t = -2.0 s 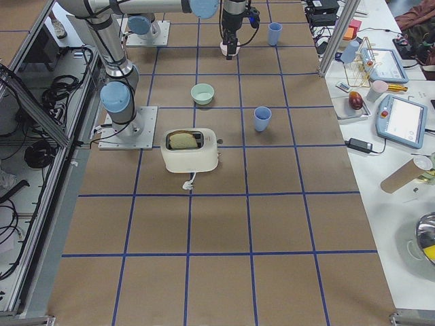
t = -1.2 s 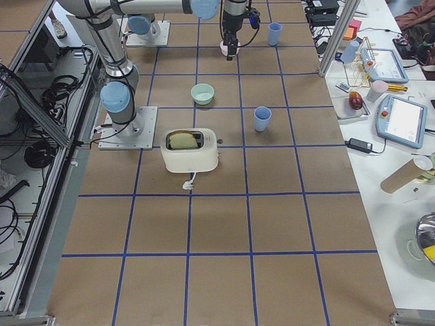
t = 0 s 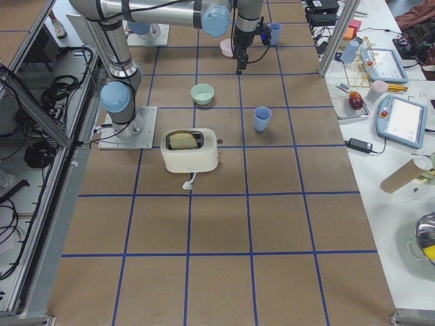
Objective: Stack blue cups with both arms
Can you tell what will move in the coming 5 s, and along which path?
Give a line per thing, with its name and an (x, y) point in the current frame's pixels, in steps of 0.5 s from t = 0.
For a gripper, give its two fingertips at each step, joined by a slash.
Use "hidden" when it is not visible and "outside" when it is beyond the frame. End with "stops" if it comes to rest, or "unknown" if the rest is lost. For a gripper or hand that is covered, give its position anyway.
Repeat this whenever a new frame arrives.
blue cup: (262, 119) (262, 119) (262, 119) (262, 119) (262, 119) (262, 119) (262, 119) (260, 119) (257, 114) (256, 107) (257, 95)
blue cup: (275, 34) (275, 34) (275, 34) (275, 34) (275, 34) (274, 34) (274, 33) (266, 33) (243, 43) (226, 54) (223, 59)
robot's left gripper: outside outside outside/(264, 7) (274, 20)/(275, 29) (275, 26)/(274, 34) (275, 30)/(274, 36) (274, 33)/(274, 33) (267, 30)/(267, 30) (248, 45)/(248, 45) (227, 57)/(228, 58) (225, 64)/(225, 64)
robot's right gripper: (236, 60)/(239, 74) (249, 76)/(252, 91) (263, 101)/(269, 116) (265, 116)/(272, 132) (264, 116)/(270, 132) (264, 116)/(269, 132) (262, 119)/(267, 134) (260, 125)/(261, 131) (258, 126)/(258, 126) (260, 117)/(261, 118) (260, 104)/(261, 105)

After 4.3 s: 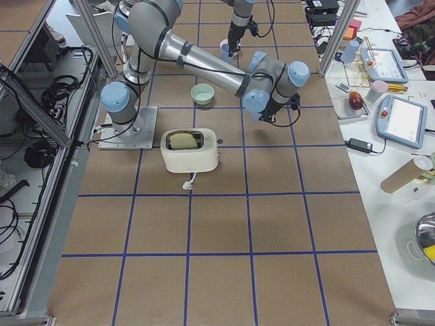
blue cup: (256, 111) (257, 99) (257, 88) (254, 77) (247, 68) (240, 57) (232, 40) (228, 43) (225, 48) (223, 52) (221, 56)
blue cup: (227, 52) (224, 57) (221, 63) (220, 66) stops
robot's left gripper: (232, 54)/(233, 55) (224, 62)/(224, 62) (224, 64)/(226, 67) (222, 50)/(227, 59) (226, 14)/(231, 24) outside outside outside stops
robot's right gripper: (260, 120)/(260, 121) (261, 109)/(261, 110) (260, 96)/(260, 96) (259, 83)/(259, 84) (252, 76)/(252, 77) (242, 58)/(242, 59) (235, 45)/(235, 46) (230, 47)/(231, 47) (226, 52)/(226, 53) (223, 53)/(223, 53) (221, 54)/(221, 55)

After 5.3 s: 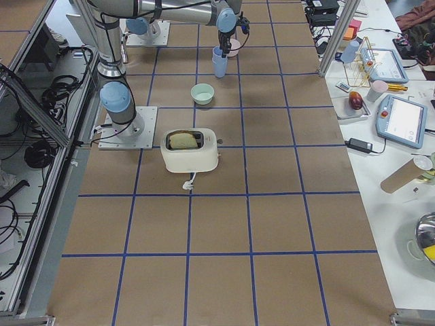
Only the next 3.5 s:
robot's right gripper: (222, 50)/(223, 57) (234, 41)/(237, 52) (232, 41)/(234, 53) (224, 42)/(226, 54) (225, 46)/(227, 59) (225, 46)/(226, 59) (225, 40)/(226, 55) (227, 39)/(228, 54)

